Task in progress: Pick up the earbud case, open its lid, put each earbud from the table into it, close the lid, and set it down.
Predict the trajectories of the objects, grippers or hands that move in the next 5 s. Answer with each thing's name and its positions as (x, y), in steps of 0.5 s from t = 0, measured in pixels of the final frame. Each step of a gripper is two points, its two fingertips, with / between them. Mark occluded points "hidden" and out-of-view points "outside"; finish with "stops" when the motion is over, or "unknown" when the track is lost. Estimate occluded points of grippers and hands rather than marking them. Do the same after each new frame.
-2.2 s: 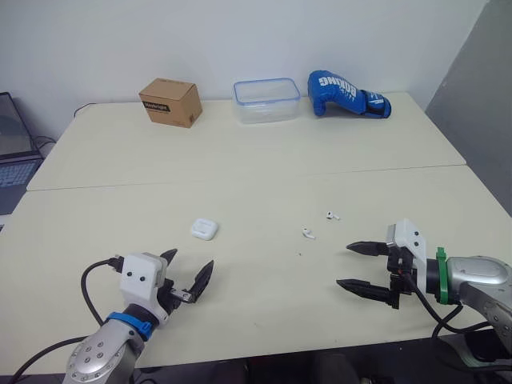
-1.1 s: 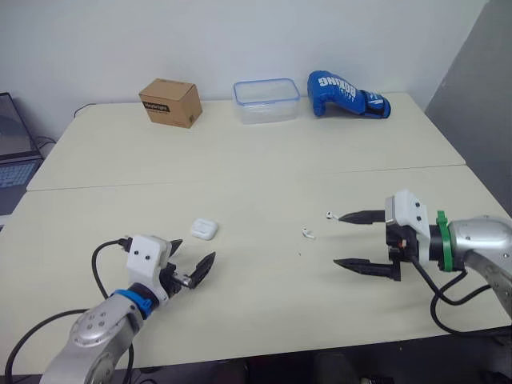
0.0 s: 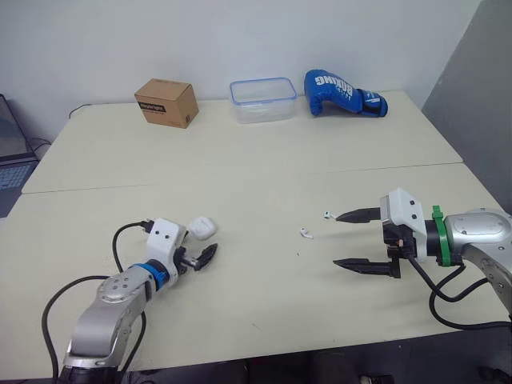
white earbud case: (202, 228) (205, 226) (207, 224) (217, 217) (246, 199) (275, 181) (291, 175) (299, 178) (300, 177) (299, 177) (301, 183)
left gripper: (190, 231)/(218, 243) (187, 223)/(213, 237) (194, 217)/(216, 233) (209, 210)/(227, 227) (240, 188)/(255, 211) (270, 167)/(283, 196) (288, 159)/(298, 192) (298, 161)/(305, 195) (299, 159)/(304, 194) (298, 160)/(304, 197) (290, 165)/(297, 204)
right gripper: (335, 219)/(333, 262) (336, 219)/(334, 262) (337, 220)/(334, 262) (332, 216)/(328, 253) (320, 204)/(315, 228) (309, 193)/(301, 203) (302, 187)/(294, 190) (298, 184)/(291, 183) (297, 185)/(291, 185) (297, 186)/(292, 186) (300, 189)/(295, 192)

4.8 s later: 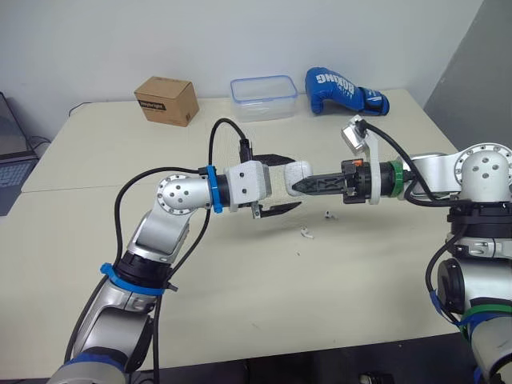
white earbud case: (298, 178) (304, 190) (310, 201) (304, 204) (302, 204) (301, 202) (301, 201) (302, 198) (274, 186) (282, 177) (286, 177)
left gripper: (296, 161)/(302, 202) (282, 172)/(290, 209) (268, 182)/(279, 216) (291, 189)/(297, 214) (296, 192)/(302, 217) (294, 194)/(300, 218) (292, 195)/(299, 210) (292, 192)/(299, 206) (267, 186)/(274, 196) (274, 178)/(282, 189) (278, 178)/(286, 190)
right gripper: (297, 187)/(291, 187) (305, 191)/(301, 199) (313, 194)/(310, 210) (305, 196)/(304, 213) (304, 196)/(303, 212) (303, 194)/(302, 211) (304, 193)/(302, 211) (302, 187)/(303, 220) (301, 162)/(298, 186) (290, 165)/(283, 187) (290, 166)/(282, 187)

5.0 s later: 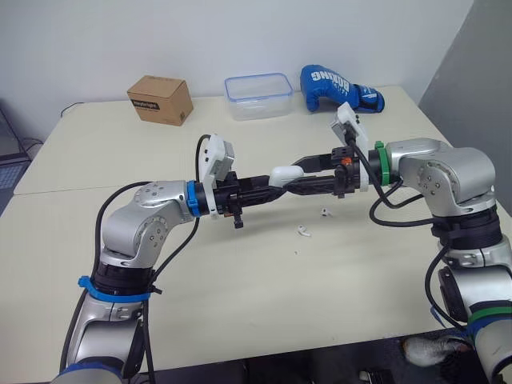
white earbud case: (286, 177) (282, 179) (284, 182) (274, 180) (262, 177) (251, 173) (248, 173) (250, 174) stops
left gripper: (278, 178)/(286, 190) (274, 182)/(282, 192) (277, 186)/(286, 197) (266, 184)/(275, 195) (255, 181)/(265, 192) (244, 179)/(254, 189) (241, 178)/(251, 189) (244, 179)/(253, 190) stops
right gripper: (290, 166)/(282, 187) (289, 164)/(282, 183) (286, 151)/(278, 169) (296, 139)/(290, 157) (299, 170)/(294, 191) (303, 201)/(299, 225) (305, 217)/(301, 241) (303, 223)/(300, 241) (302, 228)/(299, 238) (317, 234)/(315, 241) (340, 238)/(337, 250)

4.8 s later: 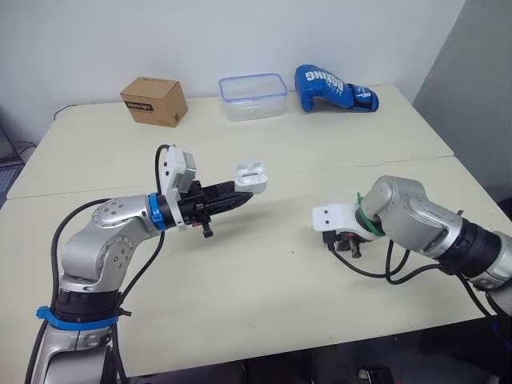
white earbud case: (250, 178) (251, 178) (251, 178) (251, 177) (252, 172) (256, 164) (264, 158) (272, 157) (273, 156) stops
white earbud: hidden (343, 242) (343, 242) hidden hidden hidden (284, 146) (269, 141) (265, 147) stops
left gripper: (244, 182)/(254, 194) (245, 182)/(254, 194) (245, 182)/(254, 194) (245, 182)/(254, 193) (247, 177)/(256, 188) (251, 168)/(261, 178) (260, 162)/(270, 171) (269, 162)/(279, 170) stops
right gripper: (340, 241)/(338, 248) (340, 233)/(337, 252) (340, 236)/(338, 254) (340, 242)/(339, 253) (330, 225)/(329, 232) (307, 178)/(303, 184) (284, 139)/(279, 144) (271, 133)/(265, 138) (267, 140)/(261, 145) (267, 144)/(261, 149) (271, 143)/(255, 153)

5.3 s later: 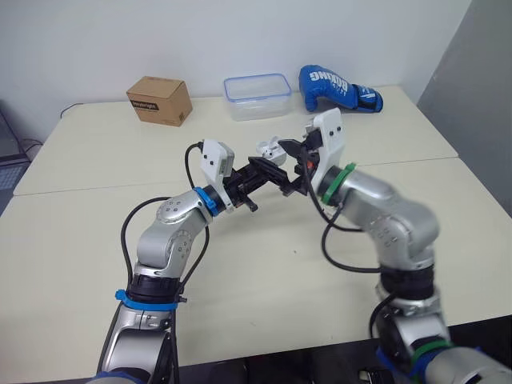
right gripper: (278, 142)/(248, 158) (341, 178)/(342, 214) (328, 192)/(330, 219) (326, 200)/(328, 225) (325, 202)/(327, 225) (323, 203)/(325, 224) (322, 206)/(323, 219) (322, 208)/(322, 214) (332, 210)/(334, 218) (340, 217)/(342, 230) (345, 223)/(349, 239)

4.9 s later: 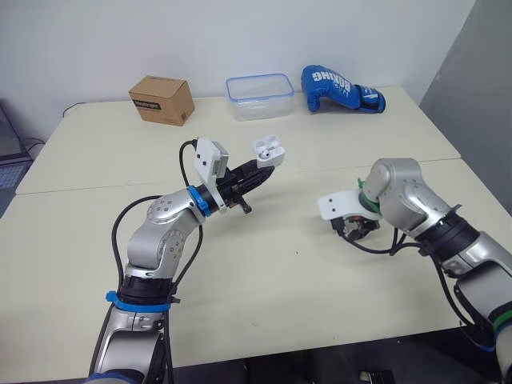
white earbud: hidden hidden hidden hidden hidden hidden hidden (284, 135) (278, 142) (278, 144) (276, 148)
right gripper: (346, 222)/(349, 239) (344, 224)/(348, 240) (342, 228)/(345, 235) (342, 228)/(345, 235) (340, 211)/(339, 218) (322, 180)/(318, 187) (300, 147)/(294, 153) (285, 130)/(277, 135) (280, 137)/(272, 143) (283, 135)/(273, 142) (293, 120)/(279, 132)

